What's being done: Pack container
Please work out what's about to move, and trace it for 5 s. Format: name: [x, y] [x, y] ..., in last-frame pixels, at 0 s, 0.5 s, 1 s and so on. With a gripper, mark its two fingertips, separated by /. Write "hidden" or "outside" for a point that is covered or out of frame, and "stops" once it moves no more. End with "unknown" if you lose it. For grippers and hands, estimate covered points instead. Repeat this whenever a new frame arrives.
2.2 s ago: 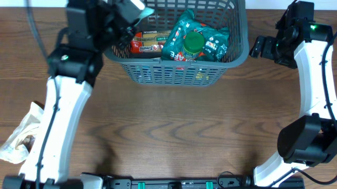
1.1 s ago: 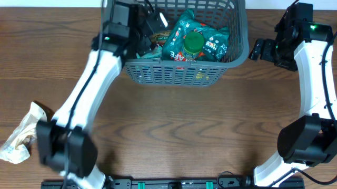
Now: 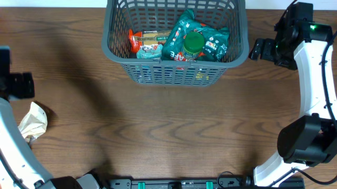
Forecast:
crumpled beige pouch: [24, 133] [24, 133] [23, 134] [20, 133] [24, 118] [32, 95] [59, 57] [115, 18] [174, 13] [164, 29] [159, 30]
robot's left gripper: outside/[26, 90] [20, 131]/[49, 133] [12, 135]/[41, 137] [12, 142]/[40, 142] [24, 142]/[27, 142] [33, 126]/[33, 126] [37, 52]/[37, 51] [118, 6]/[118, 7] [154, 7]/[154, 7] [151, 21]/[153, 33] outside/[137, 11]
robot's right gripper: [254, 54]/[281, 61] [255, 48]/[282, 55] [256, 45]/[282, 52] [256, 44]/[282, 52] [257, 44]/[284, 52] [257, 46]/[284, 54] [257, 48]/[283, 56] [256, 51]/[283, 58] [256, 53]/[283, 60] [256, 54]/[283, 60] [263, 30]/[291, 36]

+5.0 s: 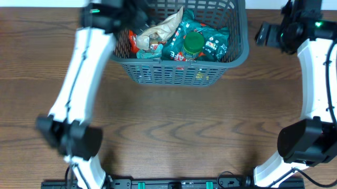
robot's left gripper: outside/[137, 11] [42, 10]/[83, 19] [66, 71]/[100, 77] [72, 97]/[104, 101] [72, 96]/[104, 100] [71, 97]/[104, 100] [71, 97]/[104, 100] [71, 97]/[104, 100] [71, 97]/[104, 100] [71, 97]/[104, 100] [74, 100]/[107, 105]
robot's right gripper: [263, 30]/[291, 36] [271, 14]/[303, 20] [259, 61]/[291, 65] [242, 101]/[272, 102] [241, 108]/[271, 109] [247, 112]/[278, 113] [245, 105]/[275, 105] [237, 105]/[267, 103] [233, 108]/[261, 105] stops

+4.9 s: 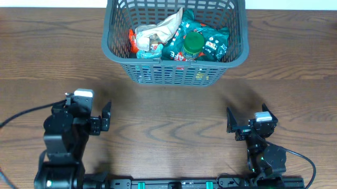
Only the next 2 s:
robot's left gripper: [72, 98]/[104, 102] [84, 99]/[117, 105] [90, 105]/[120, 109] stops

